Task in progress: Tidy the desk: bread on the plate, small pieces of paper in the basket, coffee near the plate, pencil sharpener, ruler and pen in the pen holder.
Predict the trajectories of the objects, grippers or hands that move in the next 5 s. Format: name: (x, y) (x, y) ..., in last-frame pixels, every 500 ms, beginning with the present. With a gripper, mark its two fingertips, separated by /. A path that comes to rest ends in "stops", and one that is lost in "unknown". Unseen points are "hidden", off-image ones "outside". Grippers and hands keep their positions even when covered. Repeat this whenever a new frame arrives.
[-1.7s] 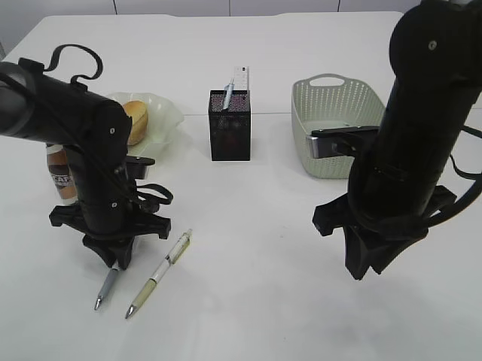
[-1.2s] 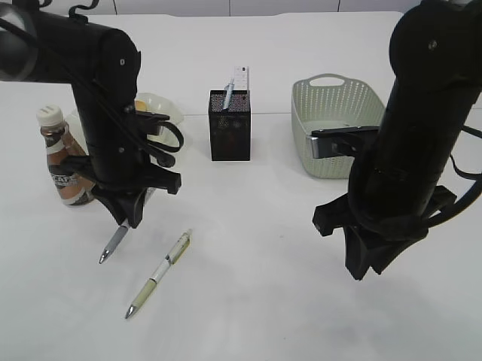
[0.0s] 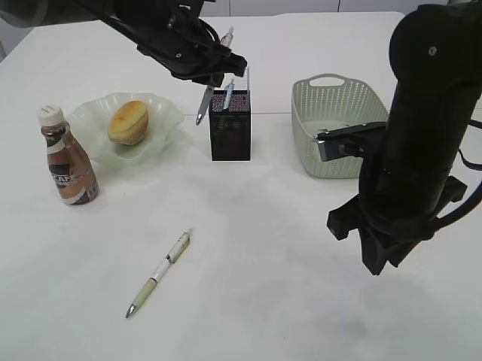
grey and white pen: (215, 76) (230, 53) (230, 46) (229, 53) (234, 71) (234, 87) (235, 92) (237, 111) stops
robot's left gripper: (210, 76)/(214, 77) (228, 56)/(232, 57) (230, 36)/(234, 37) (231, 47)/(234, 48) (233, 66)/(237, 67) (234, 81)/(238, 82) (232, 81)/(240, 83) (225, 83)/(244, 86) (209, 70)/(228, 73) (163, 88)/(185, 93) (115, 172)/(140, 179)

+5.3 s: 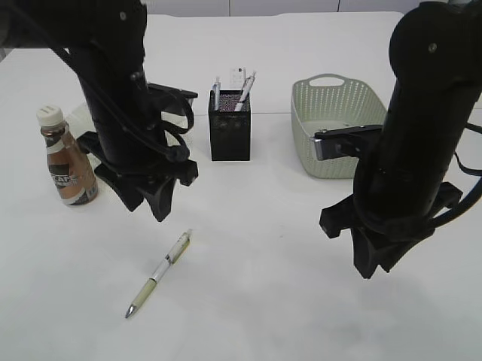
green and white pen: (160, 273) (160, 273) (160, 273) (160, 273) (160, 273) (160, 273) (160, 273) (160, 273) (160, 274) (158, 279) (152, 287)
robot's left gripper: (137, 204)/(160, 211) (143, 236)/(164, 245) (156, 250)/(177, 260) (163, 251)/(183, 261) (158, 258)/(177, 268) (159, 254)/(178, 264) (162, 255)/(181, 264) (162, 259)/(181, 268) (164, 262)/(175, 267) (167, 265)/(171, 267) (156, 279)/(160, 281)

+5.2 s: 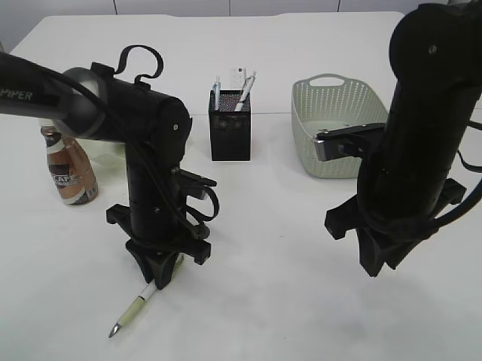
green and white pen: (150, 290) (154, 266) (160, 232) (172, 166) (184, 98) (208, 64) (221, 50) (228, 44) (224, 64) (227, 90) (227, 101)
robot's left gripper: (155, 279)/(159, 281) (166, 263)/(170, 264) (163, 217)/(167, 218) (167, 162)/(172, 164) (179, 90)/(184, 91) (207, 49)/(211, 50) (219, 38)/(224, 38) (224, 38)/(228, 39) (222, 49)/(226, 50) (224, 75)/(228, 75) (222, 77)/(230, 79)
robot's right gripper: (372, 270)/(390, 264) (373, 270)/(391, 264) (373, 270)/(391, 264) (373, 270)/(391, 264) (373, 270)/(391, 264) (377, 269)/(395, 262) (378, 268)/(396, 261) (373, 264)/(391, 258) (369, 260)/(387, 253) stops

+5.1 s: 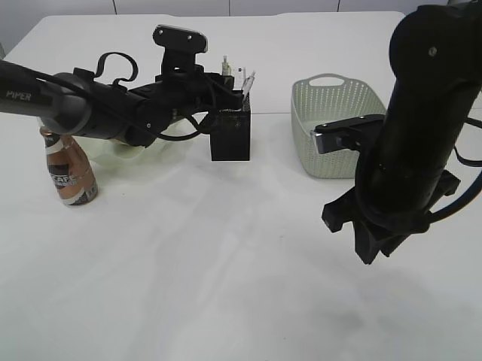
robot's left gripper: (220, 79)/(232, 81) (215, 76)/(233, 79) (186, 26)/(207, 29) (118, 4)/(144, 7) outside outside outside stops
robot's right gripper: (367, 258)/(385, 251) (366, 257)/(384, 251) (376, 267)/(394, 260) (360, 238)/(384, 230) (320, 142)/(357, 135) outside outside outside stops

